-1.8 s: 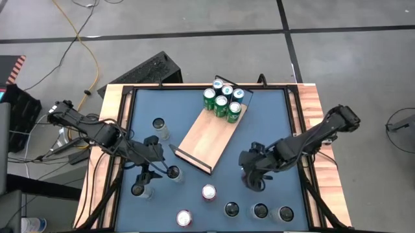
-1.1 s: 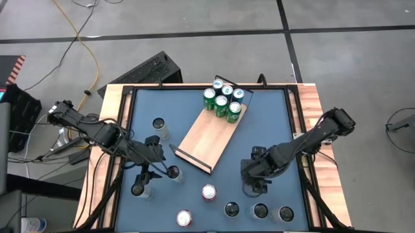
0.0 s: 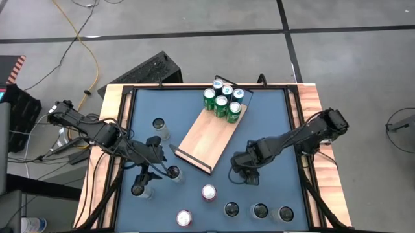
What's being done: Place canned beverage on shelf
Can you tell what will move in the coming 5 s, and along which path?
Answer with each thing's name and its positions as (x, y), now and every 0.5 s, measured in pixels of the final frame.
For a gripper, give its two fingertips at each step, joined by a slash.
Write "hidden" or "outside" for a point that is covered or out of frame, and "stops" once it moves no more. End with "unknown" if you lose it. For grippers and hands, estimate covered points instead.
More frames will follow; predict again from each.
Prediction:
dark red soda can: hidden (226, 146) (214, 120) (201, 125) (199, 118) stops
robot's left gripper: (166, 162)/(163, 178) (166, 164)/(161, 181) (169, 165)/(166, 181) (174, 159)/(174, 174) (176, 153)/(180, 167) (177, 149)/(181, 163) stops
robot's right gripper: (248, 172)/(249, 161) (231, 151)/(234, 139) (219, 122)/(223, 111) (206, 127)/(208, 115) (203, 118)/(203, 106) (204, 117)/(204, 107) (203, 119)/(204, 107) (200, 117)/(203, 106) (201, 120)/(204, 107) (199, 115)/(203, 101) (193, 120)/(191, 108)

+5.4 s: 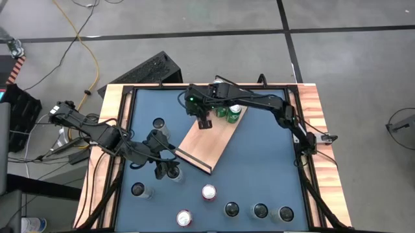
robot's right gripper: (195, 112)/(195, 110) (196, 106)/(196, 106) (193, 113)/(193, 113) (195, 115)/(195, 115) (195, 108)/(195, 108) (192, 103)/(192, 103) (215, 114)/(215, 114) (211, 118)/(211, 118) (209, 112)/(209, 112) (212, 110)/(212, 110) (196, 101)/(196, 101)

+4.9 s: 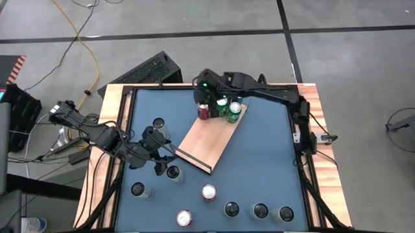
robot's left gripper: (172, 143)/(178, 156) (174, 146)/(180, 159) (174, 145)/(180, 158) (175, 146)/(181, 159) (176, 146)/(181, 159) (176, 147)/(181, 160) (174, 147)/(179, 161) (168, 150)/(171, 166) (163, 166)/(160, 183) (168, 171)/(166, 187) (168, 167)/(169, 183)
robot's right gripper: (199, 101)/(199, 101) (194, 103)/(194, 103) (196, 101)/(196, 101) (196, 99)/(196, 99) (200, 100)/(200, 100) (199, 101)/(199, 101) (217, 103)/(217, 100) (224, 144)/(222, 128) (214, 168)/(210, 152) (214, 187)/(202, 177) (214, 193)/(200, 189)

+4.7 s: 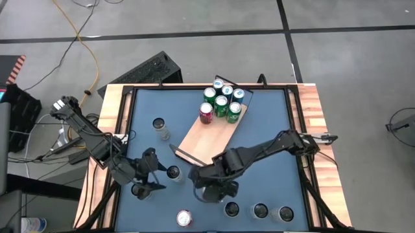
robot's left gripper: (168, 171)/(167, 187) (168, 167)/(170, 181) (169, 164)/(171, 179) (169, 163)/(171, 178) (169, 161)/(171, 176) (169, 161)/(172, 175) stops
robot's right gripper: (214, 192)/(200, 186) (215, 192)/(201, 189) (212, 193)/(199, 190) (213, 196)/(199, 193) (215, 197)/(202, 193) (213, 197)/(206, 187) (222, 195)/(218, 184) (224, 189)/(222, 177) (221, 178)/(220, 168) (220, 172)/(219, 162) (217, 146)/(219, 137)

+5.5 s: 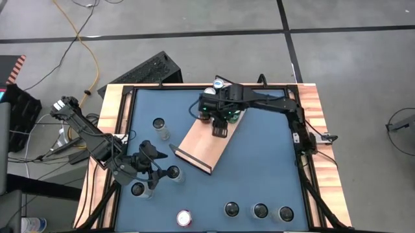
robot's left gripper: (169, 157)/(173, 171) (168, 155)/(172, 169) (168, 154)/(172, 168) (167, 153)/(172, 167) (167, 153)/(172, 167) (167, 152)/(172, 166) (167, 152)/(172, 166) (169, 177)/(168, 192) (171, 191)/(169, 210) (185, 209)/(180, 230) (186, 210)/(182, 229)
robot's right gripper: (217, 125)/(219, 116) (219, 125)/(220, 116) (219, 123)/(220, 114) (217, 121)/(218, 112) (217, 122)/(218, 112) (217, 122)/(218, 112) (218, 121)/(219, 110) (227, 136)/(226, 122) (239, 158)/(238, 142) (243, 170)/(241, 153) (244, 174)/(243, 157)

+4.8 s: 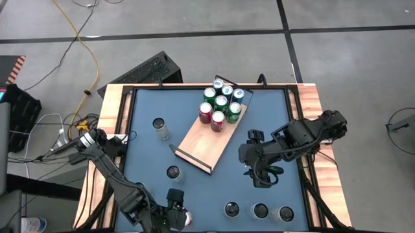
dark red soda can: (184, 219) (184, 219) (185, 219) (187, 220) (185, 220) (191, 212) (202, 196) (203, 173) (203, 150) (204, 143) (205, 146)
robot's left gripper: (187, 213)/(182, 232) (188, 211)/(184, 230) (188, 211)/(184, 230) (188, 213)/(184, 229) (187, 215)/(183, 229) (194, 202)/(190, 216) (204, 191)/(198, 205) (210, 152)/(205, 164) (207, 132)/(200, 142) (207, 133)/(198, 141) (209, 136)/(201, 144)
robot's right gripper: (244, 173)/(243, 156) (243, 174)/(241, 157) (242, 173)/(240, 156) (241, 174)/(240, 157) (241, 175)/(240, 158) (244, 179)/(242, 161) (248, 175)/(248, 158) (256, 166)/(257, 148) (251, 156)/(254, 138) (244, 138)/(250, 123) (244, 133)/(249, 117)

